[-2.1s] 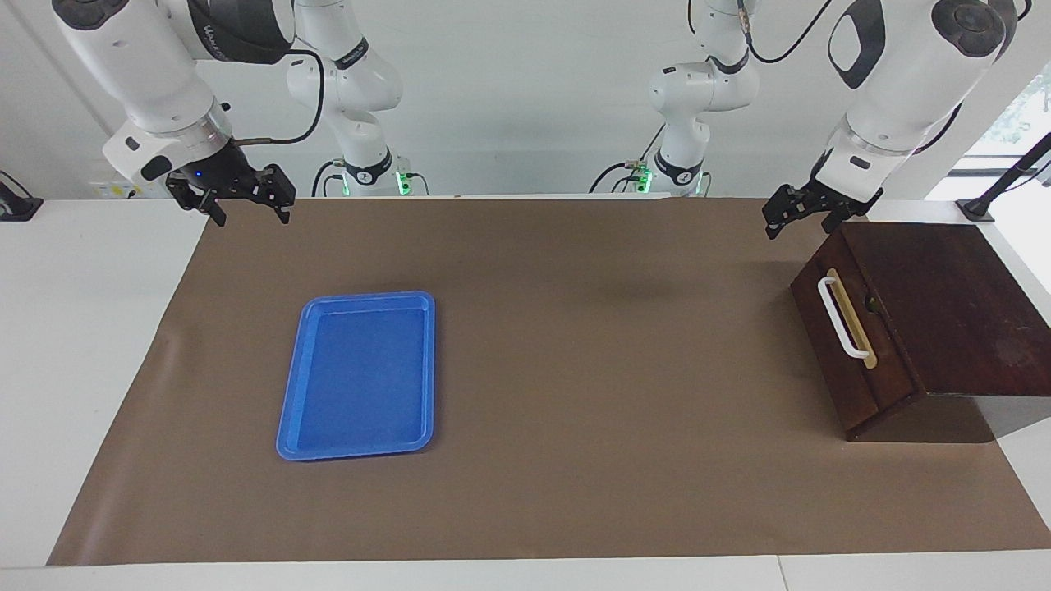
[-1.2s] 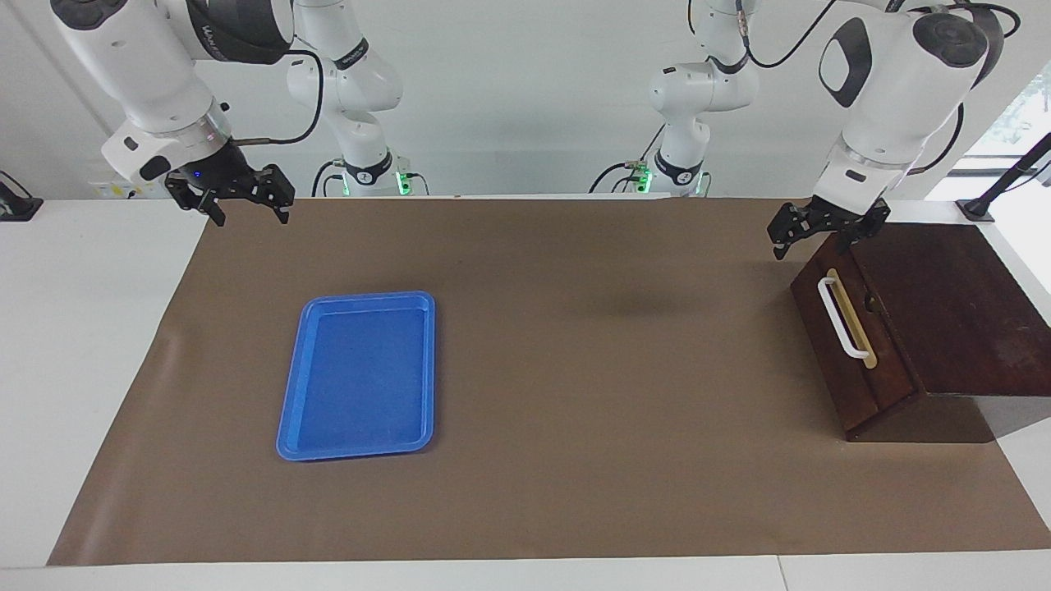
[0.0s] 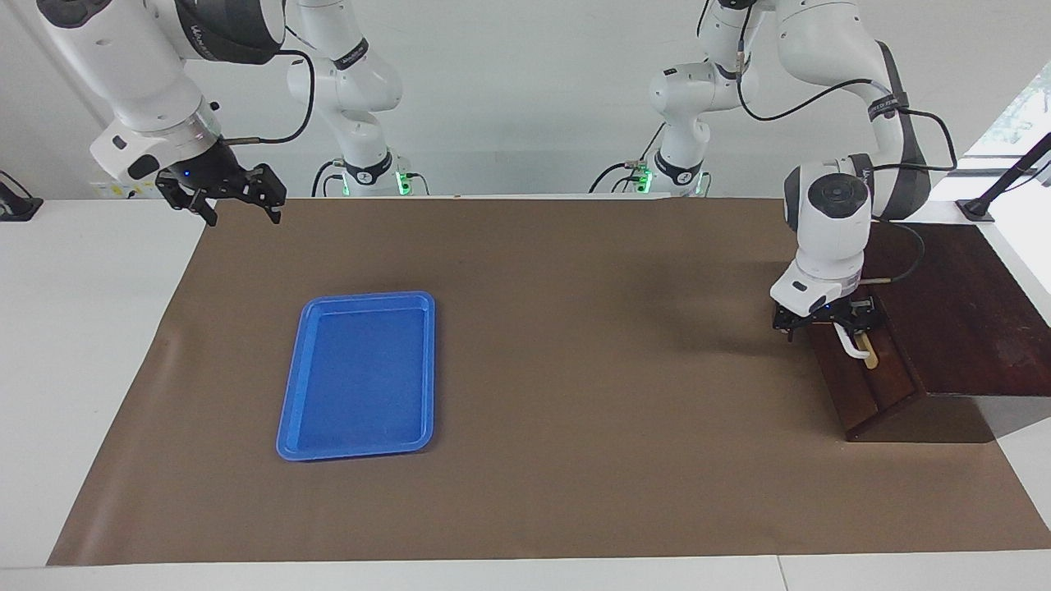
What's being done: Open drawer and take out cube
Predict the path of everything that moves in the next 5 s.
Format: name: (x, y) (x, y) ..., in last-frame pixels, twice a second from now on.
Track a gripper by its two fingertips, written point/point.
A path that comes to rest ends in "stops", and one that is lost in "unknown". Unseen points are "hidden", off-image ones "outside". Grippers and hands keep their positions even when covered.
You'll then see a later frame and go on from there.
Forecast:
yellow cube: hidden (803, 295) (803, 295) (803, 295) (803, 295) (801, 296) (797, 294) (743, 283) (627, 291) (581, 284) (576, 282)
wooden drawer with white handle: (908, 323) (831, 322) stops
robot's left gripper: (793, 339)/(847, 339) (712, 345)/(762, 339) (712, 339)/(762, 330) (800, 307)/(836, 279) (818, 311)/(826, 274) (813, 313)/(810, 275) (822, 313)/(816, 291) (764, 298)/(753, 274) (641, 305)/(628, 283) (593, 291)/(580, 271) (594, 292)/(581, 273)
robot's right gripper: (216, 221)/(275, 219) (216, 221)/(275, 219) (212, 221)/(271, 219) (228, 221)/(284, 224) (281, 217)/(329, 229) (370, 222)/(404, 245) (456, 249)/(482, 278) (496, 259)/(514, 290) (515, 264)/(530, 297) (537, 277)/(554, 310) (547, 271)/(565, 305)

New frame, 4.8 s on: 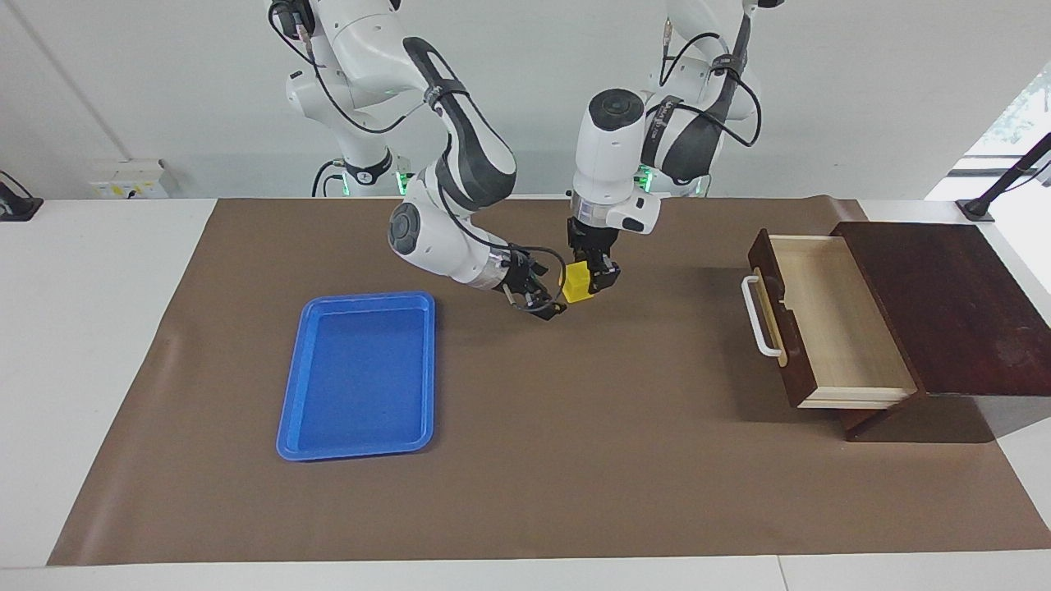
yellow cube: (576, 282) (577, 282) (579, 282) (577, 282) (576, 282) (578, 282) (582, 282) (582, 284) (540, 296) (446, 321) (397, 313)
wooden drawer with white handle: (831, 322) (831, 322) (831, 322) (831, 322) (831, 322) (831, 322) (831, 322) (831, 322) (845, 322) (886, 323) (906, 323)
robot's left gripper: (594, 292)/(581, 273) (595, 292)/(581, 273) (599, 292)/(585, 272) (595, 292)/(582, 272) (595, 292)/(582, 273) (595, 293)/(582, 273) (597, 293)/(584, 274) (654, 318)/(634, 281) (775, 340)/(757, 300) (837, 339)/(824, 299) (855, 334)/(844, 294)
robot's right gripper: (545, 273)/(562, 308) (548, 271)/(566, 305) (553, 271)/(571, 306) (560, 271)/(579, 305) (561, 275)/(580, 309) (568, 280)/(580, 305) (571, 282)/(581, 303) (574, 283)/(584, 304) (532, 299)/(539, 322) (442, 319)/(446, 343) (394, 312)/(396, 333)

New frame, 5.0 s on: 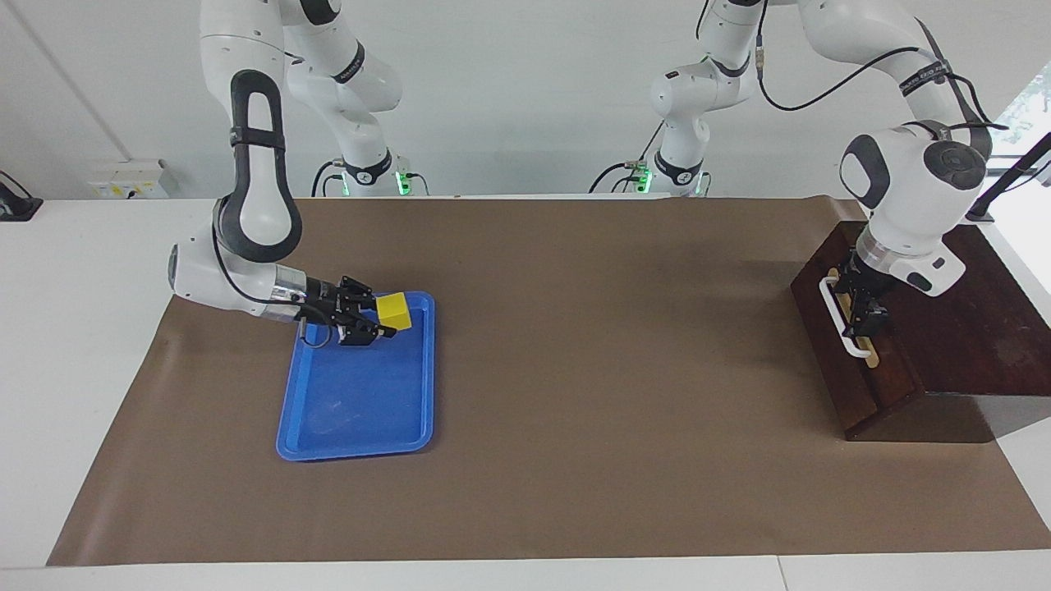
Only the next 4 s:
robot's left gripper: (852, 334)/(842, 293) (812, 281)/(824, 242) (782, 245)/(826, 225) (770, 241)/(818, 228) (762, 231)/(812, 221) (769, 220)/(821, 215) (779, 217)/(831, 211) stops
robot's right gripper: (392, 311)/(395, 332) (389, 313)/(392, 333) (391, 312)/(394, 335) (390, 305)/(393, 340) (345, 285)/(364, 313) (268, 278)/(315, 279) (215, 222)/(275, 219) (217, 207)/(276, 206) (218, 209)/(278, 210)

